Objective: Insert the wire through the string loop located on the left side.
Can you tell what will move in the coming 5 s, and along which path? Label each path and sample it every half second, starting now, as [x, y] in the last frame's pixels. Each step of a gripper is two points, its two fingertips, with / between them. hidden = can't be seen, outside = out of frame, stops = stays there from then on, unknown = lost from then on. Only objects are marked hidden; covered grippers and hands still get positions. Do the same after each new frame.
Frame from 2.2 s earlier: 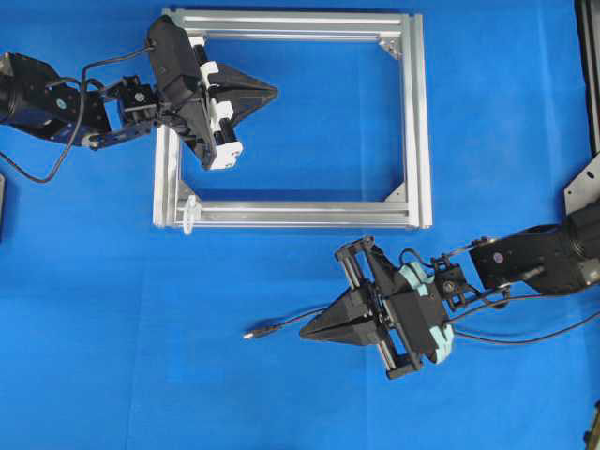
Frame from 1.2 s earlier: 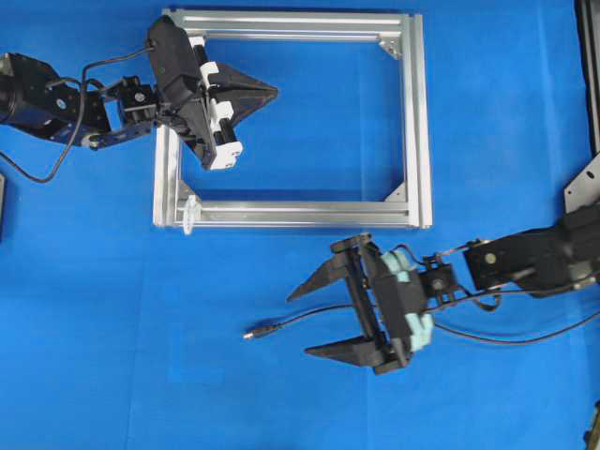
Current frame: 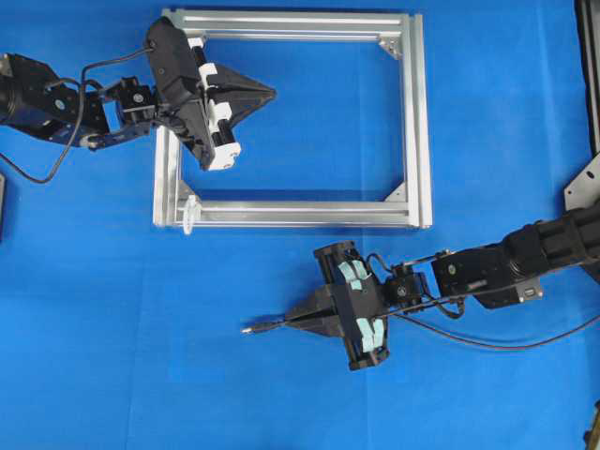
black wire with plug: [423, 324] [423, 323] [422, 319] [422, 318] [423, 318] [424, 305] [426, 284] [427, 263] [414, 263] [400, 266] [395, 267]
robot's right gripper: [290, 325]/[289, 324] [289, 324]/[289, 323] [295, 322]/[294, 321] [296, 322]/[296, 321] [297, 321]/[297, 320] [297, 321]/[297, 320] [297, 307]/[297, 306] [297, 224]/[297, 224] [288, 216]/[288, 215] [255, 216]/[255, 215] [248, 217]/[248, 216]

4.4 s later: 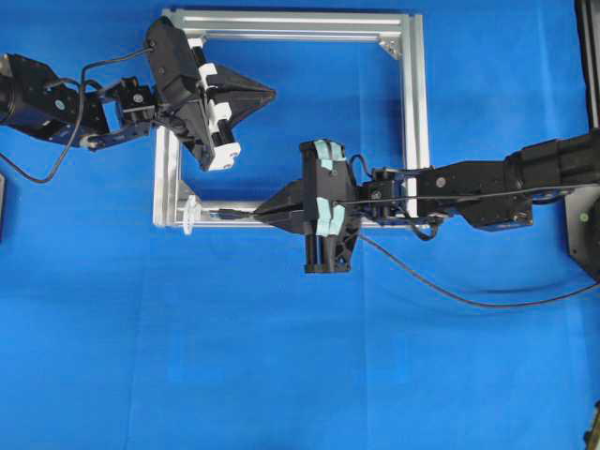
black wire with plug: [401, 266] [396, 267] [395, 266] [395, 266] [394, 266] [390, 266] [377, 267] [368, 268] stops
robot's left gripper: [274, 91]/[276, 95] [274, 91]/[276, 95] [274, 91]/[276, 95] [274, 91]/[276, 95] [274, 91]/[275, 95] [274, 92]/[275, 96] [274, 91]/[276, 95] [251, 94]/[252, 98] [161, 92]/[163, 96] [156, 142]/[157, 146] [150, 195]/[149, 200]
robot's right gripper: [258, 216]/[258, 215] [248, 217]/[248, 216] [248, 217]/[248, 216] [248, 216]/[248, 215] [247, 216]/[247, 216] [236, 216]/[236, 215] [197, 218]/[197, 217] [193, 217]/[193, 216] stops

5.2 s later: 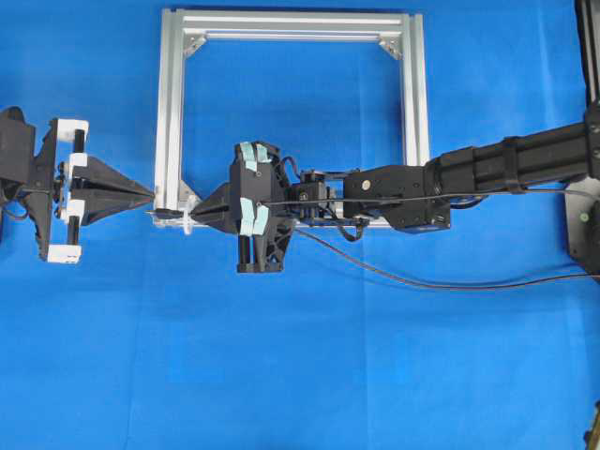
black wire with plug: [368, 268] [368, 267] [368, 266] [368, 265] [368, 266] [368, 266] [368, 266] [368, 265] [362, 264] [347, 265] [337, 269]
robot's left gripper: [150, 195]/[149, 200] [152, 170]/[148, 232] [178, 188]/[176, 245] [185, 192]/[183, 247] [185, 192]/[183, 247] [185, 212]/[184, 222] [184, 212]/[184, 220] [184, 212]/[184, 220] [181, 212]/[181, 220] [134, 207]/[133, 215] [93, 202]/[92, 210]
robot's right gripper: [193, 215]/[194, 214] [193, 212]/[194, 211] [194, 210]/[194, 209] [194, 210]/[194, 209] [194, 209]/[194, 209] [194, 210]/[194, 209] [194, 210]/[194, 209] [195, 232]/[202, 187] [195, 239]/[204, 180] stops

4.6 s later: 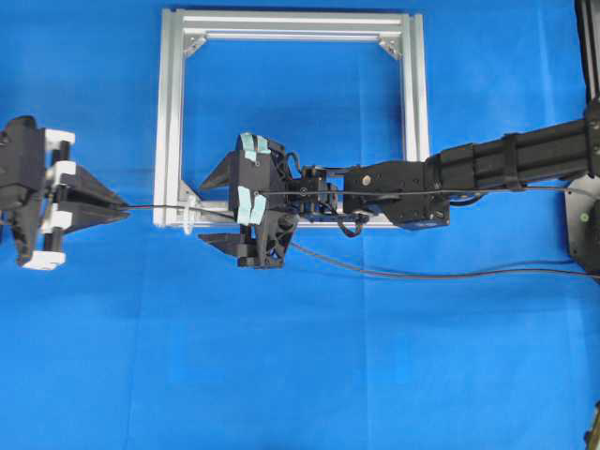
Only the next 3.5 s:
black wire with plug: [344, 265] [335, 270] [326, 275] [329, 276] [338, 277] stops
robot's left gripper: [124, 206]/[123, 215] [91, 201]/[90, 209] [93, 203]/[91, 212] [96, 178]/[88, 240] [89, 170]/[78, 234] [77, 158]/[63, 227] stops
robot's right gripper: [195, 238]/[204, 180] [195, 238]/[204, 180] [195, 238]/[204, 180] [195, 238]/[204, 180] [190, 232]/[199, 170] [187, 222]/[197, 153] stops

